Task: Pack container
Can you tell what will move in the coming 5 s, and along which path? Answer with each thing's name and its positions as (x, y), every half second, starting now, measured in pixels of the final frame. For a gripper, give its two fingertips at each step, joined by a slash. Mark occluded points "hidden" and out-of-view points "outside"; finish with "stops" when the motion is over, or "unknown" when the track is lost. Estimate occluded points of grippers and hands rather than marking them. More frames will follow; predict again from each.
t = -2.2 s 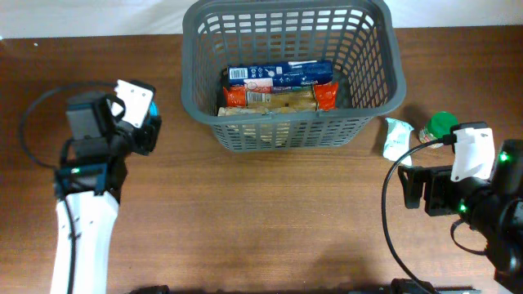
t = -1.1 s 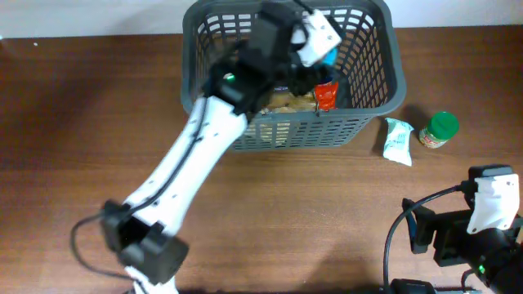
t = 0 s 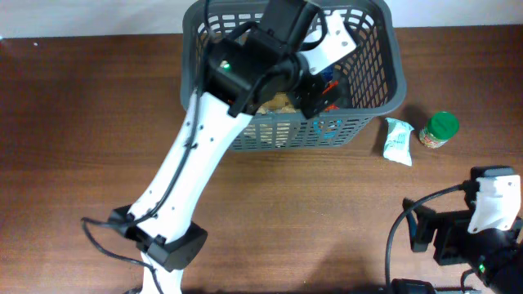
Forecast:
robot's left gripper: (310, 51)/(339, 93) (101, 56)/(172, 97) (109, 80)/(174, 118) stops
robot's right gripper: (405, 202)/(461, 197) (439, 117)/(493, 131) (450, 119)/(489, 139) (431, 122)/(466, 137) (423, 119)/(459, 131) (420, 125)/(457, 137) (421, 131)/(445, 140) (417, 127)/(452, 140) (424, 111)/(460, 124) (422, 115)/(455, 127) (427, 117)/(449, 125)

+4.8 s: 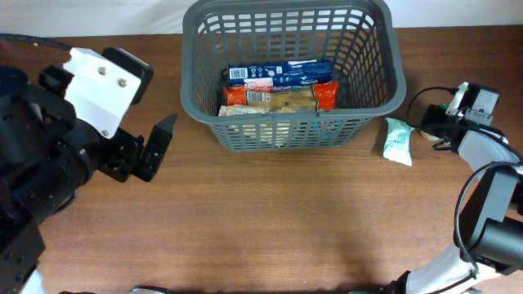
jar with green lid: (438, 123) (438, 123) (411, 89) (366, 33) (338, 45) (334, 85) (336, 96) (336, 102) (333, 105) stops
robot's right gripper: (426, 117)/(450, 126) (427, 117)/(449, 125) (440, 97)/(463, 105) outside (316, 43)/(343, 40) (327, 78)/(351, 77) (328, 83)/(351, 83) (321, 89)/(354, 88) (403, 62)/(460, 69) (403, 136)/(442, 152) (390, 139)/(420, 149)

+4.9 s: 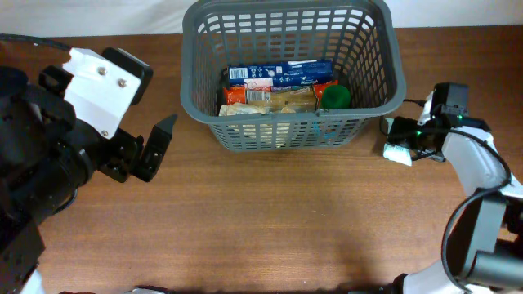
pale mint green packet: (398, 141) (401, 140) (409, 130) (402, 56) (352, 49) (275, 96) stops
robot's left gripper: (108, 80)/(174, 119) (108, 80)/(174, 119) (108, 81)/(174, 119) (108, 80)/(174, 119) (108, 80)/(174, 119) (108, 80)/(174, 119) (109, 80)/(174, 119) (109, 80)/(174, 119) (109, 80)/(174, 119) (109, 80)/(174, 119) (117, 60)/(182, 99)
robot's right gripper: (391, 136)/(424, 147) (396, 143)/(409, 147) (405, 143)/(406, 143) (461, 51)/(462, 51) (298, 54)/(307, 51) (315, 98)/(353, 88) (358, 216)/(409, 197) (364, 187)/(415, 185) (372, 193)/(409, 205) (361, 192)/(396, 202) (361, 192)/(396, 202)

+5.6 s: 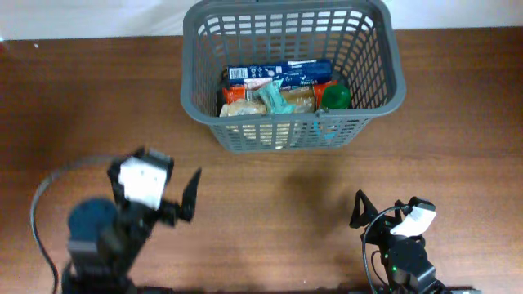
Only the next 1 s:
robot's left gripper: (149, 150)/(198, 168) (163, 187)/(205, 199) (164, 186)/(206, 197)

